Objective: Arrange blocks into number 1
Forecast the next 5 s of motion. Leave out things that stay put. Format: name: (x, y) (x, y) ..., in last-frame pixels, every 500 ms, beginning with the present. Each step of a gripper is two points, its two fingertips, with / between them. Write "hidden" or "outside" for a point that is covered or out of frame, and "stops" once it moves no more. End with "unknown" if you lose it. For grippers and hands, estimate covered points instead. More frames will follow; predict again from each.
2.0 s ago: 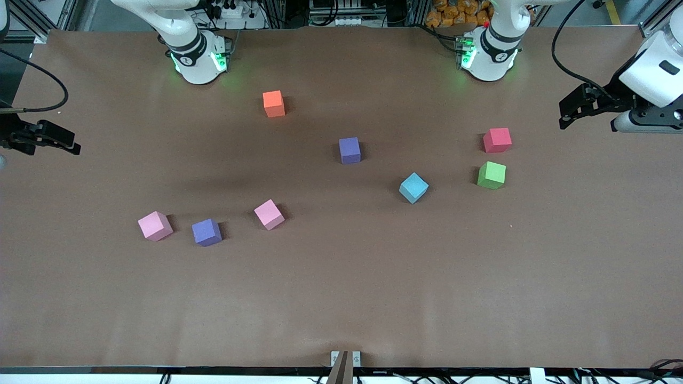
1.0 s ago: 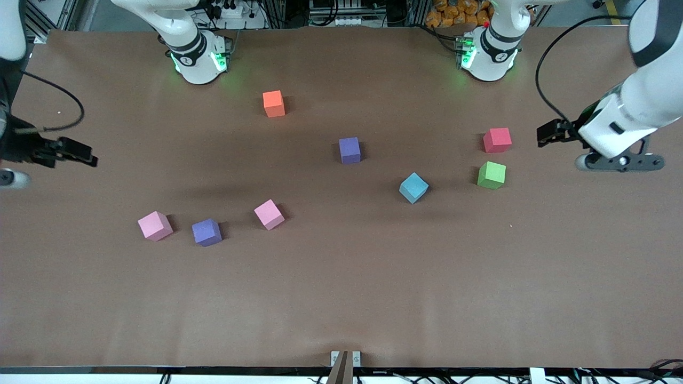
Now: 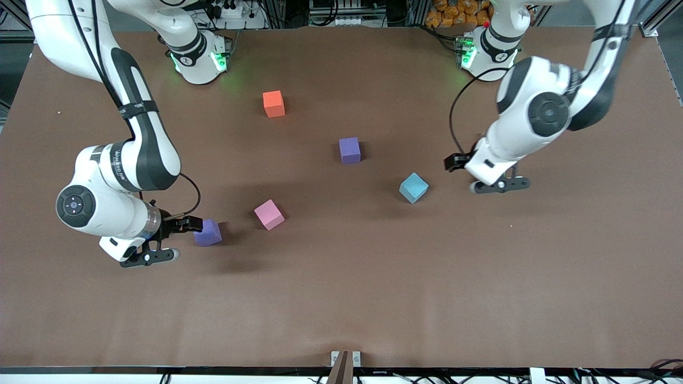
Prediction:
cyan block: (414, 188) (414, 188) (414, 188) hidden hidden hidden (360, 159) (324, 113) (327, 92) (328, 97) (324, 100)
purple block: (207, 233) (207, 233) (207, 233) (207, 233) (207, 233) (207, 233) (205, 234) (196, 235) (189, 216) (193, 187) (200, 166)
robot's left gripper: (450, 170)/(482, 166) (403, 181)/(429, 168) (397, 191)/(418, 174) (399, 192)/(420, 175) (403, 192)/(420, 178) (402, 193)/(416, 183) (347, 155)/(363, 150) (310, 103)/(326, 101) (318, 88)/(333, 87) (321, 92)/(335, 92) (316, 98)/(330, 97)
robot's right gripper: (169, 234)/(199, 229) (182, 233)/(211, 228) (188, 234)/(216, 228) (189, 234)/(217, 228) (192, 235)/(219, 228) (195, 233)/(219, 226) (199, 233)/(216, 228) (186, 236)/(204, 233) (181, 213)/(198, 211) (185, 183)/(202, 182) (193, 158)/(211, 157)

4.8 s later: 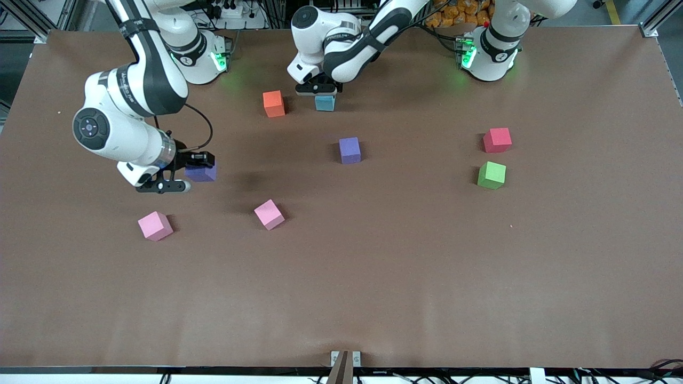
purple block: (201, 169) (200, 162) (205, 159) (227, 160) (266, 158) (276, 144) (284, 129) (301, 126) (316, 124) (320, 122) (322, 121)
robot's left gripper: (317, 96)/(332, 96) (312, 97)/(333, 97) (307, 97)/(333, 96) (321, 131)/(349, 127) (335, 155)/(363, 151) (334, 153)/(361, 151) (349, 166)/(378, 164) stops
robot's right gripper: (194, 164)/(211, 164) (191, 154)/(208, 154) (198, 154)/(215, 153) (219, 154)/(236, 156) (259, 153)/(276, 153) (279, 135)/(295, 135) (277, 125)/(294, 124) (298, 122)/(314, 121) (309, 120)/(324, 119) (316, 117)/(331, 116) (316, 117)/(331, 116)

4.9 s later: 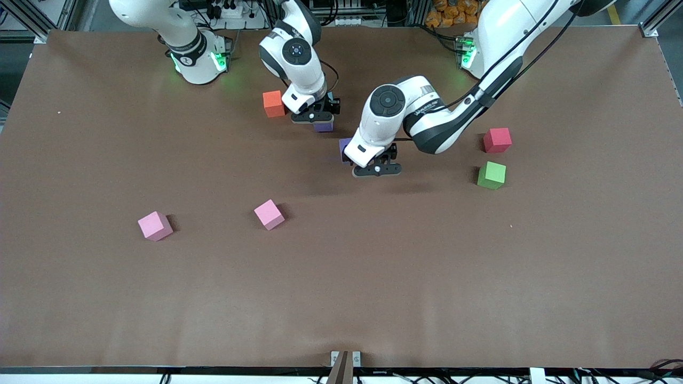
purple block: (350, 150) (350, 150) (350, 150) (350, 150) (350, 150) (350, 150) (350, 150) (350, 150) hidden hidden (328, 147)
robot's left gripper: (351, 163)/(380, 161) (351, 163)/(380, 161) (351, 163)/(380, 161) (351, 161)/(379, 159) (343, 145)/(370, 142) (340, 142)/(367, 139) (338, 146)/(364, 142) (336, 150)/(362, 146) (339, 154)/(358, 151) (333, 159)/(350, 157) (316, 144)/(332, 144)
robot's right gripper: (316, 117)/(331, 116) (315, 117)/(330, 116) (310, 116)/(334, 116) (293, 124)/(319, 126) (238, 166)/(265, 167) (226, 219)/(254, 210) (236, 227)/(262, 216) (248, 221)/(274, 210) (253, 219)/(278, 207) stops

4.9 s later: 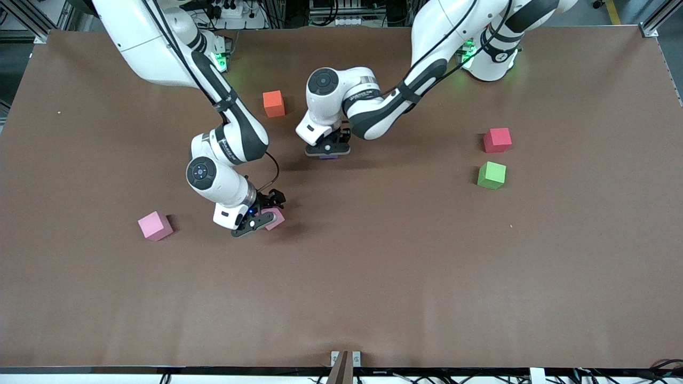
purple block: (329, 147) (326, 143) (324, 140) (321, 136) stops
pink block: (269, 214) (264, 212) (259, 210) (253, 207) (253, 204) (266, 196) (288, 182) (312, 159) (318, 156) stops
robot's left gripper: (318, 147)/(335, 146) (313, 138)/(329, 138) (312, 136)/(328, 136) (310, 133)/(335, 133) (305, 136)/(332, 133) (318, 154)/(346, 147) (364, 182)/(393, 174) (421, 183)/(451, 178) (469, 181)/(499, 181) (487, 191)/(517, 190) (521, 204)/(553, 202)
robot's right gripper: (256, 218)/(281, 206) (259, 219)/(275, 211) (252, 223)/(268, 216) (245, 205)/(262, 202) (243, 201)/(261, 198) (248, 198)/(265, 196) (280, 179)/(298, 177) (305, 152)/(322, 150) (309, 154)/(326, 152) stops

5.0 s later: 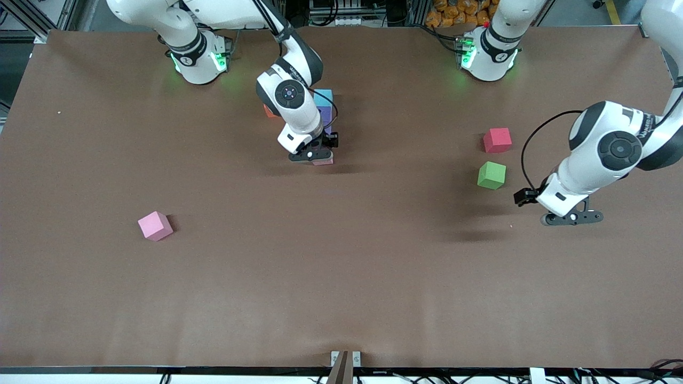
robot's left gripper: (522, 204)/(554, 201) (531, 194)/(561, 194) (516, 191)/(546, 192) (498, 183)/(529, 185) (488, 176)/(518, 179) (479, 173)/(507, 179) (477, 173)/(505, 179) (480, 174)/(507, 180) (482, 176)/(509, 182) (481, 174)/(508, 182) (481, 173)/(502, 180)
robot's right gripper: (314, 151)/(330, 149) (314, 150)/(330, 149) (313, 150)/(330, 148) (307, 149)/(333, 147) (293, 160)/(320, 160) (250, 179)/(280, 182) (193, 196)/(229, 198) (177, 202)/(214, 203) (157, 209)/(196, 210) (153, 210)/(192, 210) (145, 212)/(184, 212)

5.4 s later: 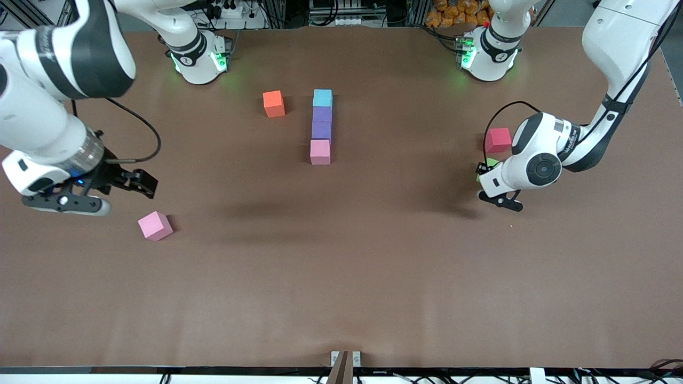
green block: (491, 173) (476, 181) (441, 195) hidden hidden hidden (341, 184) (335, 179) (331, 177) (327, 176) (324, 174)
robot's left gripper: (482, 173)/(499, 179) (463, 185)/(481, 188) (428, 202)/(446, 202) (404, 197)/(422, 196) (366, 195)/(383, 193) (338, 191)/(355, 189) (325, 183)/(342, 182) (320, 178)/(338, 177) (315, 177)/(332, 176) stops
robot's right gripper: (112, 193)/(153, 196) (85, 177)/(127, 181) (66, 163)/(107, 165) (64, 163)/(106, 165) (56, 163)/(97, 166) (49, 163)/(89, 167) stops

